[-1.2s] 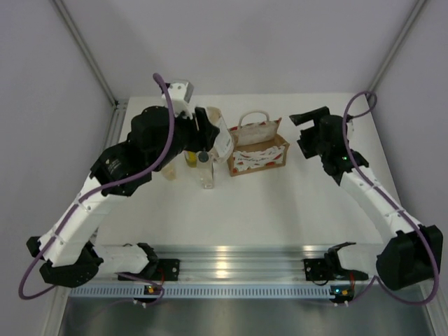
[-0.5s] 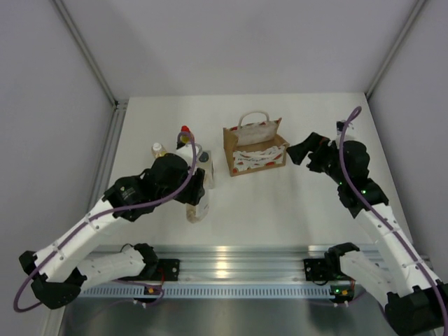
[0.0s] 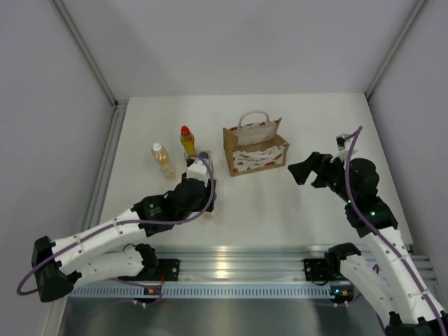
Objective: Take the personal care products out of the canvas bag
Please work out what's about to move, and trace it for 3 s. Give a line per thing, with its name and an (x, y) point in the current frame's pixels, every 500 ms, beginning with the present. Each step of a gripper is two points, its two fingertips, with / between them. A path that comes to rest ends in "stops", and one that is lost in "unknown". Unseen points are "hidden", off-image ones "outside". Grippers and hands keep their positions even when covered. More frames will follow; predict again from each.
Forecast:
amber bottle with white cap and white label: (208, 197) hidden hidden (223, 199) stops
left gripper: (192, 181)/(215, 192) (202, 181)/(230, 183) (195, 177)/(236, 179) (172, 160)/(215, 153) (111, 175)/(153, 158) (110, 179)/(153, 164) (110, 181)/(154, 166)
right gripper: (290, 171)/(313, 185) (293, 178)/(316, 193) (297, 179)/(318, 193) (319, 186)/(334, 191) (326, 192)/(341, 198) (323, 192)/(337, 197) (321, 194)/(335, 199)

